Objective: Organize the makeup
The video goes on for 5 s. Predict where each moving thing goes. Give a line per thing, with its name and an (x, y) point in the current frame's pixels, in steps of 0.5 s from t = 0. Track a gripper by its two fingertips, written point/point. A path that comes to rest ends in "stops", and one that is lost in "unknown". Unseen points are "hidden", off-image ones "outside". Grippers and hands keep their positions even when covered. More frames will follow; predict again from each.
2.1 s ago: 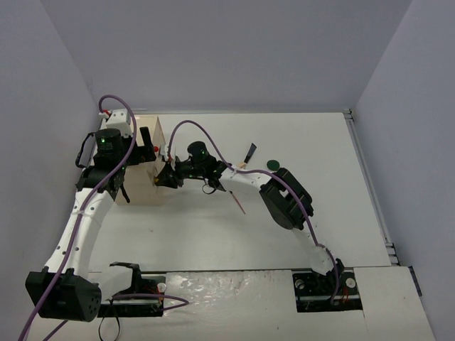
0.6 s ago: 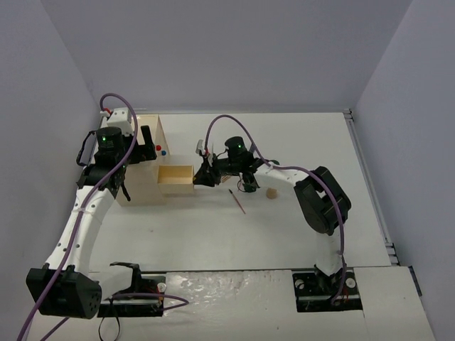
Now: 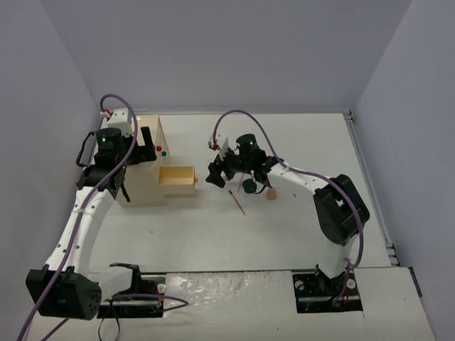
beige makeup sponge: (272, 193) (272, 193) (265, 187) (256, 177) (215, 155) (167, 170) (164, 175) (164, 179) (164, 180) (168, 182) (168, 182)
robot's left gripper: (128, 148)/(154, 146) (122, 154)/(149, 152) (122, 155)/(150, 154) stops
robot's right gripper: (208, 179)/(215, 165) (256, 177)/(273, 173) (271, 186)/(281, 185) (272, 184)/(272, 184) (219, 147)/(219, 147) (172, 161)/(172, 161) (164, 165)/(164, 165) (163, 169)/(170, 160) (177, 163)/(187, 153) (245, 176)/(259, 173) (247, 184)/(261, 182)

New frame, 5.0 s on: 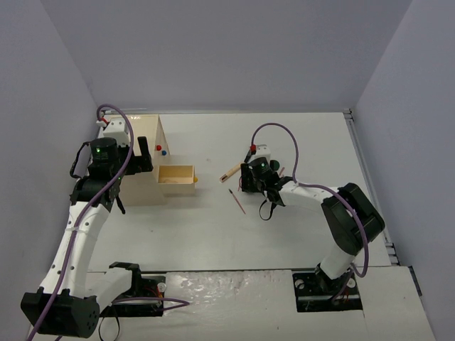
dark green round puff: (250, 186) (250, 186) (249, 187) (238, 169) (200, 161) (180, 175) (182, 181) stops
dark green round puff: (273, 166) (273, 166) (273, 166) hidden hidden (273, 166) (273, 166) (273, 166) (273, 166) (270, 162) (210, 157)
robot's right gripper: (247, 183)/(261, 181) (246, 183)/(257, 182) (250, 185)/(251, 184) (243, 172)/(243, 172) (194, 157)/(194, 157) (176, 175)/(185, 165) (237, 143)/(251, 139) (270, 161)/(278, 161) (268, 164)/(275, 163) (270, 163)/(270, 163) (206, 155)/(206, 155)

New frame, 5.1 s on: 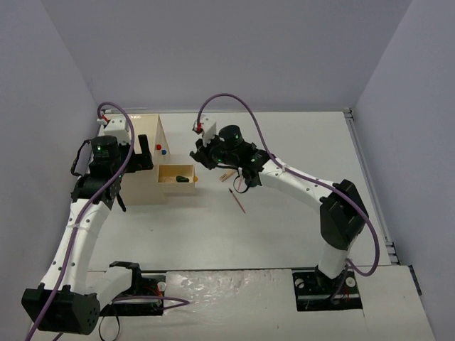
dark green round puff: (196, 156) (184, 173) stops
dark green round puff: (251, 182) hidden hidden (251, 182) (248, 180) (237, 171) (199, 162) (197, 156) (266, 112) hidden hidden
robot's right gripper: (197, 157)/(197, 157) (179, 173)/(184, 166) (198, 164)/(206, 156) (251, 177)/(262, 175) (251, 181)/(257, 180) (251, 176)/(251, 176) (192, 151)/(192, 151) (176, 166)/(176, 165) (224, 141)/(232, 138) (252, 132)/(266, 130) (265, 124)/(278, 119)

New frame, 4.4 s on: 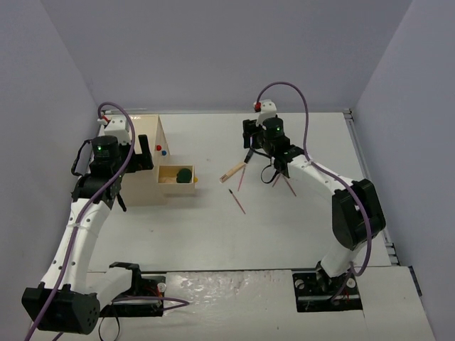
dark green round puff: hidden hidden (267, 112) (267, 112) (267, 112) hidden hidden (263, 114) (207, 131) (181, 166) (178, 178)
robot's right gripper: (246, 135)/(260, 132) (266, 124)/(279, 120) (271, 122)/(281, 117) (269, 125)/(276, 120) (269, 118)/(276, 111) (268, 115)/(270, 112) (269, 115)/(269, 115) (269, 113)/(269, 113) (221, 129)/(221, 129) (190, 166)/(190, 166) (183, 176)/(183, 175)

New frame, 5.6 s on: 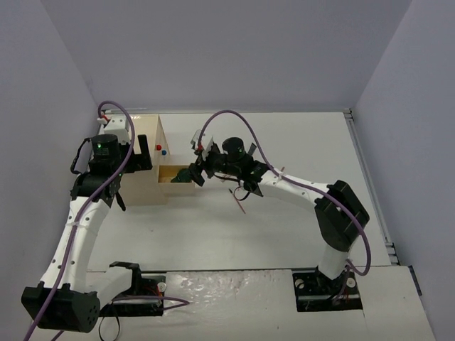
small drawer with yellow knob: (176, 180) (176, 180) (166, 180) (154, 180) (143, 180) stops
wide drawer with blue knob: (147, 154) (147, 154) (147, 154) (147, 154) (147, 154) (147, 154) (147, 154) (147, 154) (155, 156) stops
robot's left gripper: (121, 157)/(149, 155) (125, 153)/(151, 151) (130, 148)/(155, 148) (133, 147)/(159, 147) (134, 147)/(159, 147) (133, 147)/(159, 147) (128, 146)/(155, 145) (154, 127)/(179, 130) (169, 132)/(193, 137) (170, 135)/(194, 140) (151, 141)/(177, 144)
robot's right gripper: (186, 172)/(195, 155) (209, 167)/(224, 153) (194, 176)/(208, 160) (176, 174)/(187, 157) (161, 177)/(171, 159) (164, 179)/(173, 161) (183, 165)/(191, 148) (187, 168)/(194, 150) (188, 166)/(196, 148) (185, 161)/(192, 147) (174, 165)/(180, 152)

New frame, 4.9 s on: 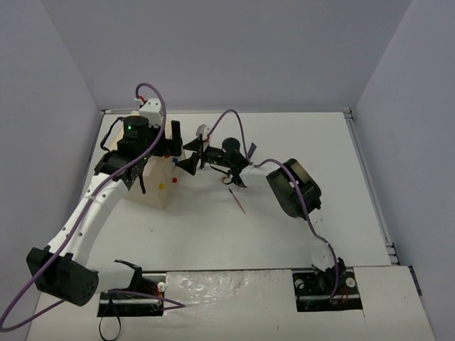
wide drawer with blue knob: (158, 156) (158, 156) (158, 156) (174, 160) (183, 162) (187, 163) stops
robot's left gripper: (156, 138)/(182, 142) (151, 145)/(177, 148) (150, 145)/(176, 147) (147, 143)/(173, 145) (145, 143)/(171, 144) (146, 143)/(172, 144) (130, 143)/(159, 144) (122, 150)/(151, 152) stops
robot's right gripper: (177, 164)/(183, 150) (173, 163)/(178, 152) (173, 161)/(174, 158) (187, 162)/(188, 160) (203, 165)/(204, 163) (209, 167)/(216, 156) (235, 154)/(255, 146) (258, 165)/(280, 166) (282, 181)/(298, 185) (281, 182)/(295, 185) (288, 185)/(290, 186)

